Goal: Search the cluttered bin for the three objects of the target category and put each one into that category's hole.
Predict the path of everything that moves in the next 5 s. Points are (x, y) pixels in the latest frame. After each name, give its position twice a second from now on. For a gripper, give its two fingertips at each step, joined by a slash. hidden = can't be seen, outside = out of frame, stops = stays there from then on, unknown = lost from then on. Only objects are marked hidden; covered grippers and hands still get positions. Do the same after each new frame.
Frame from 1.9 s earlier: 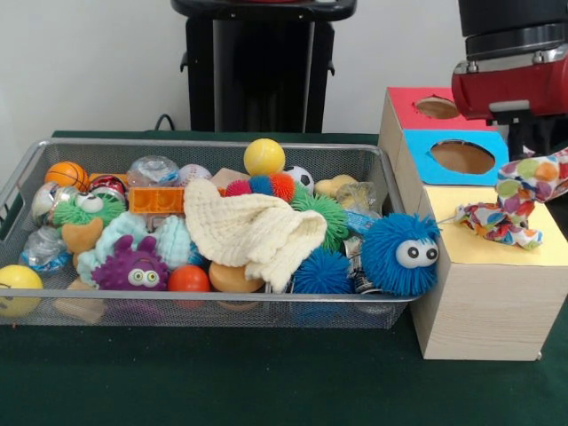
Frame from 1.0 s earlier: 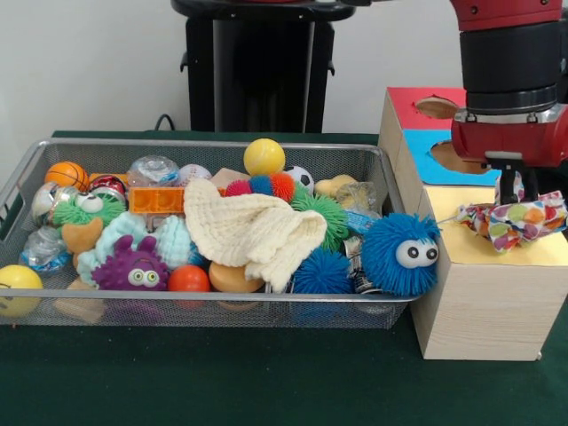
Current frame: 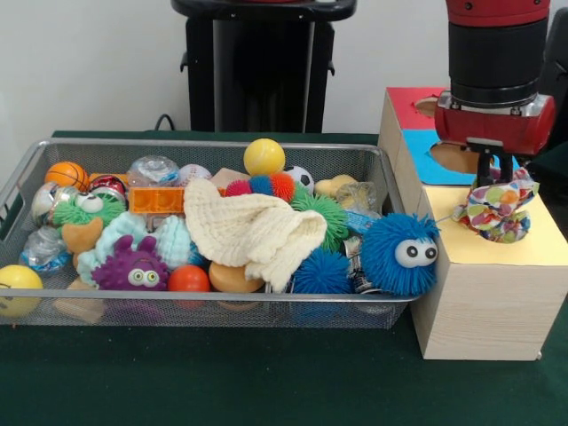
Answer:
colorful polka-dot cloth: (498, 207) (499, 208) (499, 214) (499, 221) (497, 226) (493, 232) (492, 231) (491, 231) (491, 230) (494, 210) (497, 175)
wooden three-hole sorting box: (477, 227) (477, 227) (477, 227) (477, 227) (477, 227) (477, 227) (477, 227) (476, 226) (476, 226) (476, 218) (478, 201)
blue puffer ball with eyes: (399, 254) (399, 254) (399, 254) (399, 254) (399, 254) (399, 254) (399, 254) (396, 255) (395, 255) (390, 253) (389, 248)
gripper: (485, 205)/(485, 205) (485, 209)/(485, 209) (486, 222)/(486, 222) (482, 235)/(482, 235) (477, 247)/(477, 247) (468, 258)/(468, 258) (467, 252)/(467, 252) (497, 257)/(463, 251) (497, 255)/(463, 250) (500, 218)/(466, 212) (501, 174)/(467, 168)

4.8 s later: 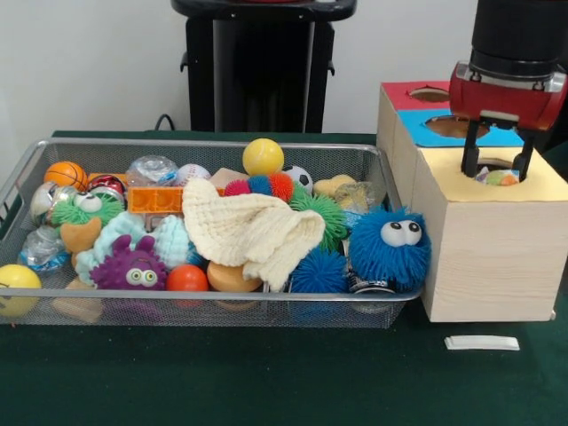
colorful polka-dot cloth: (497, 178) (499, 169) (499, 171) (499, 168) (504, 170) (502, 171) (501, 171) (500, 230) (501, 238) stops
wooden three-hole sorting box: (477, 202) (478, 198) (478, 199) (478, 198) (481, 199) (479, 200) (478, 200) (480, 224) stops
gripper: (501, 183)/(466, 177) (501, 175)/(467, 169) (468, 171)/(467, 171) (498, 172)/(469, 168) (504, 172)/(466, 167) (467, 171)/(467, 171) (469, 171)/(469, 171) (491, 163)/(491, 163) (528, 168)/(528, 168) (476, 195)/(476, 195) (459, 198)/(422, 194)

